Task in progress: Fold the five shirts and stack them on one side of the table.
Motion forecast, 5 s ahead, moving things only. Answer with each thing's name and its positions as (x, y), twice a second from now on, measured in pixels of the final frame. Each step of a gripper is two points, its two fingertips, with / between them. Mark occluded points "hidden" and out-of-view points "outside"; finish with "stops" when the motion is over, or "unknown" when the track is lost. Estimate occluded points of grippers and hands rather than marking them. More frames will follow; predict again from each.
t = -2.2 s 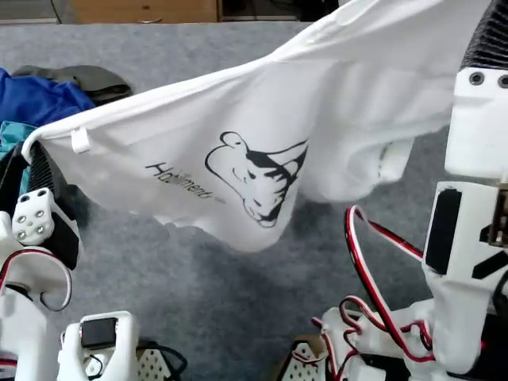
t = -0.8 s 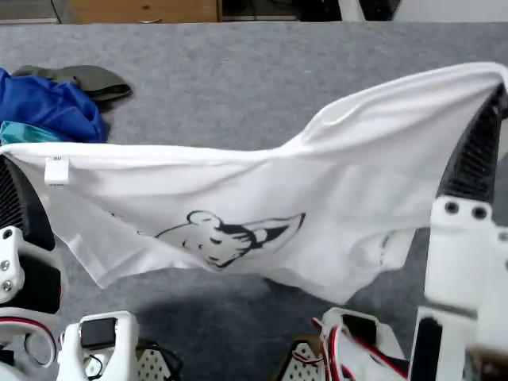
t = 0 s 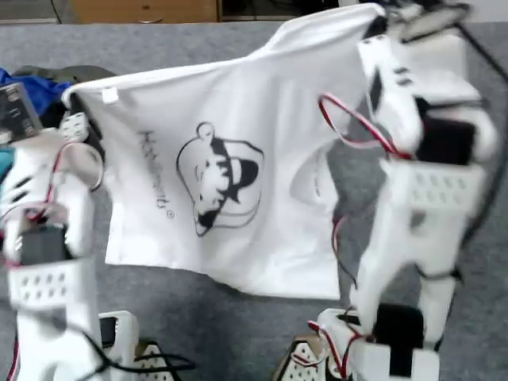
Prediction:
white printed T-shirt: (234, 163) (235, 136) (237, 119) (241, 139) (244, 154) (245, 163) (243, 170) (242, 175) stops
left gripper: (67, 97)/(75, 93) (84, 55)/(92, 51) (99, 30)/(108, 27) (111, 71)/(119, 68) (117, 108)/(125, 105) (117, 134)/(124, 131) (114, 154)/(121, 152) (114, 176)/(121, 174) (120, 184)/(127, 182) (123, 172)/(130, 170) (124, 121)/(132, 119)
right gripper: (378, 16)/(387, 17) (358, 8)/(367, 9) (343, 10)/(352, 10) (343, 45)/(352, 45) (350, 74)/(358, 74) (349, 107)/(357, 107) (339, 147)/(347, 146) (334, 195)/(342, 194) (329, 225)/(337, 222) (334, 221)/(344, 219) (348, 161)/(359, 161)

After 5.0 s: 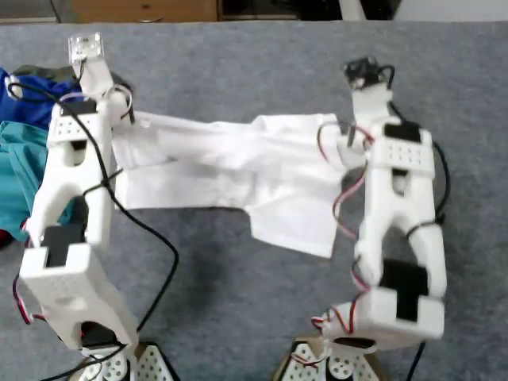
white printed T-shirt: (242, 175) (236, 162) (233, 155) (237, 157) (238, 157) (238, 157) (238, 157) (238, 157) (241, 161) (249, 170) (254, 175)
left gripper: (124, 121)/(132, 119) (110, 101)/(118, 99) (109, 101)/(117, 98) (139, 150)/(147, 148) (144, 160)/(152, 157) stops
right gripper: (348, 161)/(359, 161) (358, 126)/(372, 127) (347, 110)/(364, 110) (281, 119)/(299, 116) (263, 125)/(281, 120) (278, 131)/(296, 128) (287, 134)/(305, 132) (270, 137)/(285, 134) (285, 146)/(294, 144) (320, 157)/(328, 156) (340, 152)/(351, 152)

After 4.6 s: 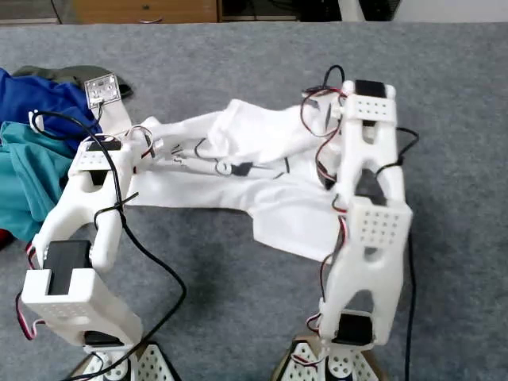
white printed T-shirt: (250, 172) (256, 175) (257, 176) (265, 178) (268, 181) (269, 182) stops
left gripper: (145, 161)/(153, 158) (148, 162)/(156, 159) (155, 165)/(163, 163) (175, 179)/(183, 179) (179, 184)/(187, 184) (182, 186)/(190, 186) stops
right gripper: (327, 159)/(335, 158) (344, 151)/(355, 151) (297, 131)/(314, 129) (293, 149)/(307, 147) (300, 159)/(310, 158) (292, 144)/(306, 142) (283, 129)/(301, 126) (270, 137)/(287, 133) (261, 144)/(275, 140) (267, 135)/(284, 131) (267, 134)/(284, 130)

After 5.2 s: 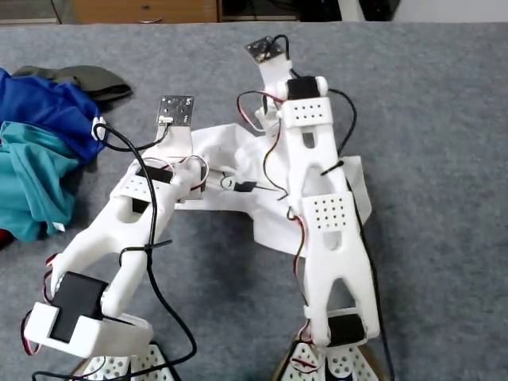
white printed T-shirt: (270, 184) (270, 184) (270, 184) (270, 184) (270, 184) (270, 184) (270, 184) (269, 177) (266, 140) (275, 139) (287, 149)
left gripper: (186, 187)/(194, 188) (187, 187)/(194, 187) (187, 187)/(194, 187) (185, 186)/(193, 187) (183, 186)/(191, 187) (183, 186)/(191, 187) (183, 186)/(191, 187) (181, 176)/(189, 175) (136, 87)/(146, 85) (83, 77)/(92, 74) (96, 112)/(106, 109)
right gripper: (268, 134)/(284, 130) (280, 131)/(297, 128) (280, 137)/(295, 135) (278, 134)/(294, 131) (275, 132)/(292, 130) (273, 137)/(288, 134) (279, 137)/(289, 135) (288, 106)/(296, 104) (361, 24)/(371, 23) (460, 1)/(473, 2) (448, 0)/(464, 0)

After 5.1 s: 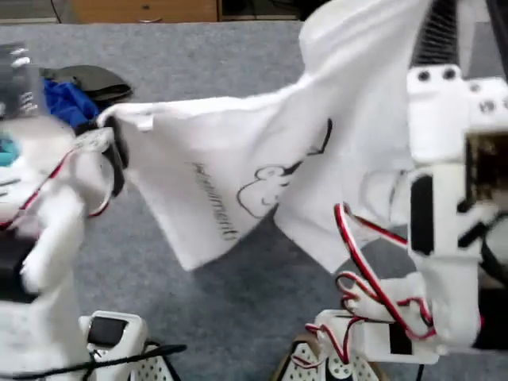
white printed T-shirt: (290, 151) (294, 137) (280, 125) (264, 122) (258, 136) (258, 157) (258, 178) (253, 169) (245, 139) (242, 136) (245, 155)
left gripper: (102, 120)/(112, 117) (101, 115)/(111, 112) (70, 78)/(81, 75) (48, 75)/(60, 71) (36, 93)/(47, 88) (25, 108)/(36, 103) (15, 123)/(25, 118) (39, 107)/(49, 103) (88, 71)/(96, 67) (111, 71)/(119, 67) (126, 122)/(134, 119)
right gripper: (441, 0)/(456, 0) (437, 0)/(454, 0) (439, 0)/(457, 0) (424, 0)/(443, 0) (420, 0)/(439, 0) (433, 0)/(451, 0) (446, 0)/(463, 0) (413, 2)/(429, 2) (351, 5)/(362, 4) (326, 33)/(336, 33) (328, 73)/(338, 72)

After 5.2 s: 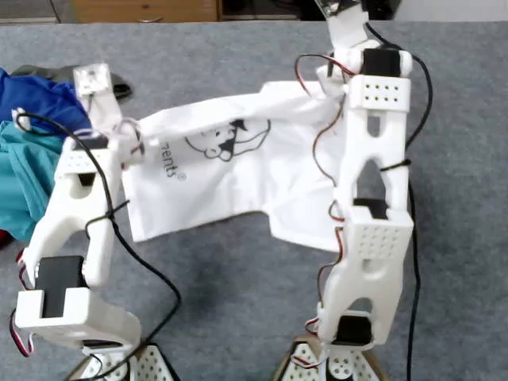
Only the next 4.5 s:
white printed T-shirt: (246, 163) (246, 167) (247, 170) (248, 172) (248, 175) stops
left gripper: (133, 145)/(141, 142) (135, 166)/(143, 164) (136, 178)/(144, 175) (136, 191)/(144, 188) (135, 204)/(143, 202) (137, 210)/(145, 208) (141, 220)/(149, 217) (143, 226)/(151, 224) (133, 226)/(145, 223) (117, 217)/(133, 213)
right gripper: (329, 88)/(339, 87) (341, 102)/(350, 101) (346, 112)/(355, 111) (344, 131)/(353, 129) (337, 156)/(346, 155) (346, 176)/(355, 175) (344, 198)/(353, 197) (347, 203)/(357, 202) (347, 209)/(360, 208) (349, 210)/(365, 210)

